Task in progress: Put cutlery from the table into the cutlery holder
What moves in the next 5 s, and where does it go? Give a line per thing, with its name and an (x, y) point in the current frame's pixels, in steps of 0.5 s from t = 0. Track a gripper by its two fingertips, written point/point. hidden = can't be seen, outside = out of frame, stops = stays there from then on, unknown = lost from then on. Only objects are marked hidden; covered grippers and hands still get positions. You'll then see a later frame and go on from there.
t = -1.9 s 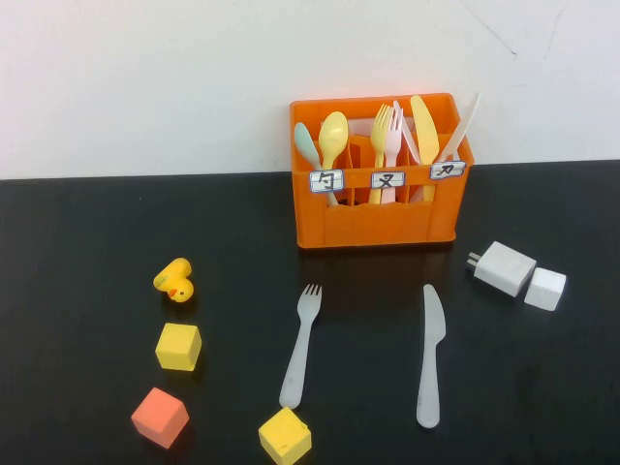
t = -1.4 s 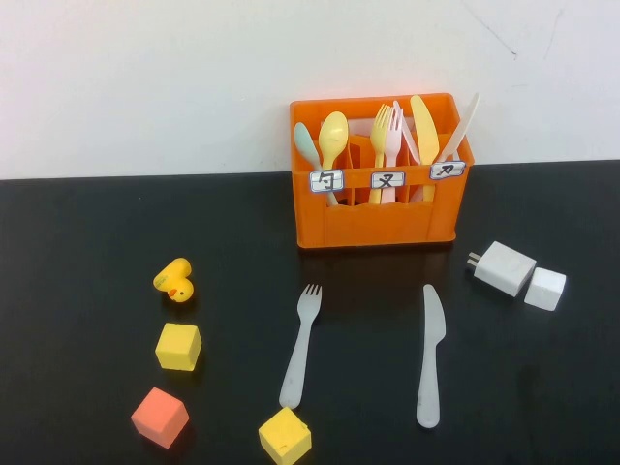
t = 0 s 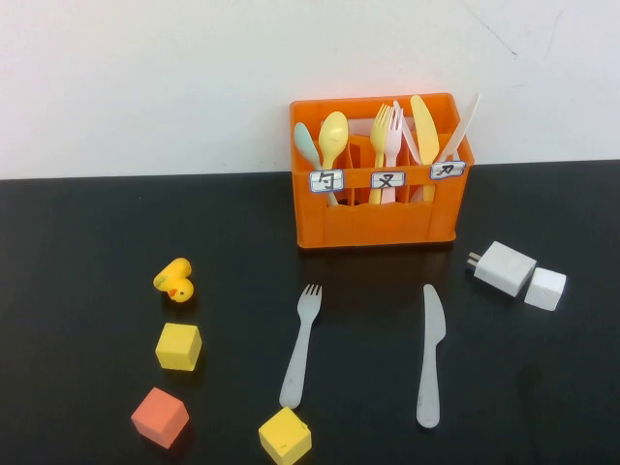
grey plastic fork: (301, 347) (301, 347) (301, 347) (301, 347) (301, 347) (300, 347) (298, 347) (296, 347) (306, 266) (344, 154) (374, 56)
robot's left gripper: outside outside outside (156, 356)/(156, 356) (299, 326)/(299, 326) (299, 324)/(323, 325) (299, 336)/(331, 337) (309, 337)/(317, 338) (313, 272)/(322, 272) (371, 106)/(381, 106) (382, 45)/(390, 45)

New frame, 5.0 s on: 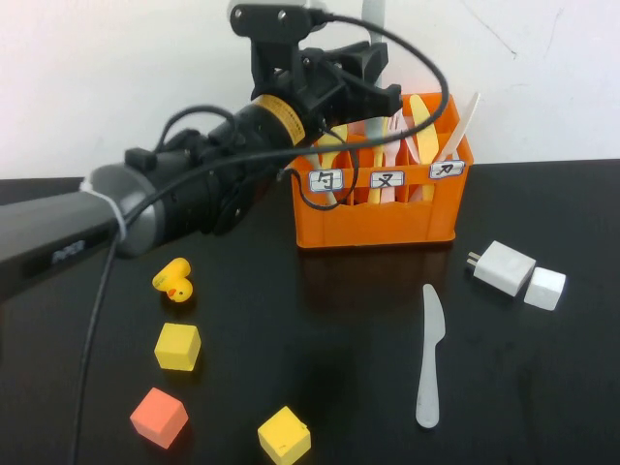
grey plastic fork: (374, 56) (373, 98) (368, 142) (367, 153) (365, 162) stops
grey plastic knife: (430, 356) (430, 356) (430, 356) (430, 356) (430, 356) (430, 356) (430, 356) (430, 356) (433, 357) (439, 354) (424, 244)
robot's left gripper: (382, 45)/(390, 45) (380, 82)/(387, 83) (369, 88)/(389, 91) (337, 28)/(350, 28) (164, 204)/(164, 204) (86, 417)/(86, 417) (62, 437)/(62, 437) (67, 431)/(67, 431) (79, 439)/(79, 439) (79, 436)/(79, 436) (73, 433)/(73, 433)
robot's right gripper: outside outside outside outside outside (588, 372)/(588, 372) (498, 326)/(498, 325) (431, 359)/(466, 344) (419, 381)/(448, 365) (450, 383)/(460, 373) (400, 332)/(410, 323)

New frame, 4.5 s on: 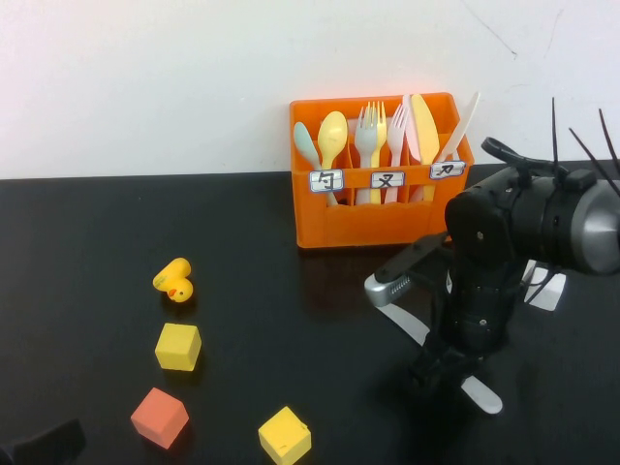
grey plastic knife: (439, 354) (424, 244) (410, 134) (407, 40) (423, 58) (434, 83) (433, 108) (423, 158) stops
robot's left gripper: (79, 436)/(79, 436) (73, 433)/(73, 433) (73, 431)/(73, 431) (74, 432)/(75, 432) (76, 431)/(76, 431) (77, 431)/(77, 431) (77, 431)/(78, 431) (79, 423)/(79, 423) (47, 387)/(47, 387) (52, 397)/(52, 397) (58, 397)/(58, 397)
robot's right gripper: (450, 383)/(460, 373) (400, 332)/(410, 323) (380, 197)/(391, 187) (404, 38)/(419, 32) (408, 76)/(423, 72) (428, 111)/(443, 109) (421, 125)/(449, 122) (434, 23)/(452, 18) (544, 33)/(545, 32) outside outside

